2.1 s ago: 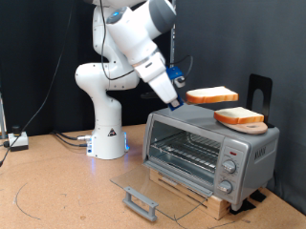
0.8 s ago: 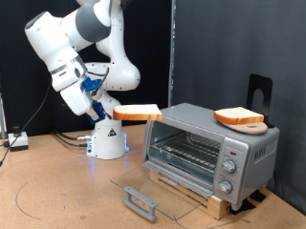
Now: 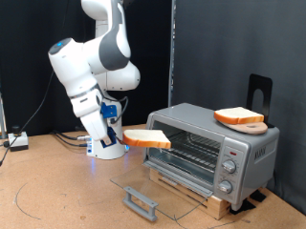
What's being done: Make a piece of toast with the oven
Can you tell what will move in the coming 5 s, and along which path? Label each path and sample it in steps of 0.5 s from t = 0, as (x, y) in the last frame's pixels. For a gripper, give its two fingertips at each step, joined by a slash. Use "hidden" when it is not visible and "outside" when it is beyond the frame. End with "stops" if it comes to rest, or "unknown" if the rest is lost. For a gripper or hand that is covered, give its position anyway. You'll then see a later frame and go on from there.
slice of white bread: (146, 138) (169, 143) (184, 141) (192, 141) (190, 144) (187, 143) (186, 146) stops
spatula with black handle and blue grip block: (110, 136) (135, 143) (154, 140) (165, 139) (161, 138) (147, 132) (130, 132) (128, 129) (133, 102) (139, 95) (160, 93)
gripper: (109, 142)/(109, 136) (134, 147)/(132, 142) (158, 144)/(153, 139) (166, 144)/(161, 139) (163, 145)/(156, 141) (146, 136)/(139, 133) (128, 135)/(123, 131) (129, 133)/(124, 129) (133, 106)/(128, 104) (140, 98)/(135, 96) (160, 95)/(154, 91)

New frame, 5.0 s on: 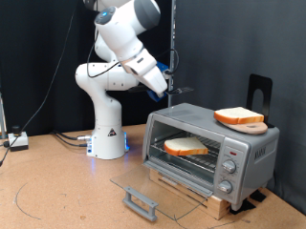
spatula with black handle and blue grip block: (160, 93) (175, 93) (183, 99) (186, 104) stops
gripper: (160, 95)/(154, 91) (175, 96)/(170, 92) (184, 101)/(179, 98) (188, 108)/(181, 102) (194, 105)/(184, 98) (193, 91)/(183, 86) (179, 92)/(170, 85) (155, 99)/(150, 92) (138, 105)/(136, 98) (139, 106)/(149, 94) (131, 114)/(145, 97)

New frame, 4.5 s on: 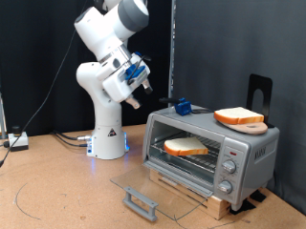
gripper: (139, 106)/(149, 94) (131, 114)/(145, 97) (118, 131)/(135, 112) (115, 133)/(130, 111) (108, 142)/(122, 120) (98, 157)/(112, 134) (87, 173)/(104, 151) (84, 179)/(99, 155) (82, 194)/(96, 171) (103, 191)/(113, 168) (119, 180)/(127, 157)

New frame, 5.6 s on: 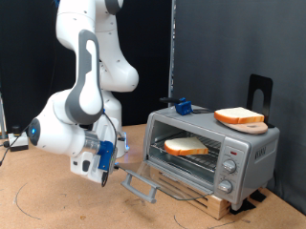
glass oven door with grey handle: (160, 181) (163, 174) (167, 165) (173, 158) (178, 153) (183, 149) stops
gripper: (117, 166)/(123, 142) (130, 159)/(136, 135) (136, 148)/(140, 125) (146, 135)/(149, 112) (151, 128)/(154, 106) (134, 136)/(142, 115) (131, 140)/(141, 118) (142, 144)/(150, 119) (151, 149)/(160, 123) (162, 160)/(172, 132) (171, 163)/(180, 135)

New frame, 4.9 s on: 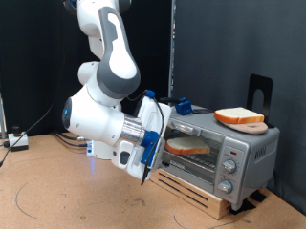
gripper: (168, 163)/(178, 135) (179, 169)/(187, 141) (183, 172)/(189, 143) (187, 187)/(191, 157) (199, 203)/(204, 174) (213, 207)/(217, 179) (220, 203)/(224, 175) (221, 196)/(223, 182) (222, 191)/(223, 188) (223, 191)/(223, 188) (233, 190)/(233, 189)

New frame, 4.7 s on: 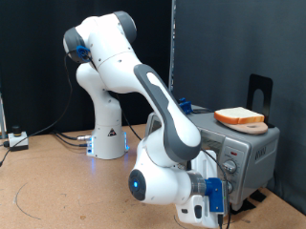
gripper: (224, 191)/(224, 188) (234, 189)/(234, 189) (223, 183)/(223, 183) (212, 192)/(214, 176) (215, 198)/(218, 170) (219, 194)/(221, 170) (221, 189)/(222, 181) (221, 188)/(221, 185) stops

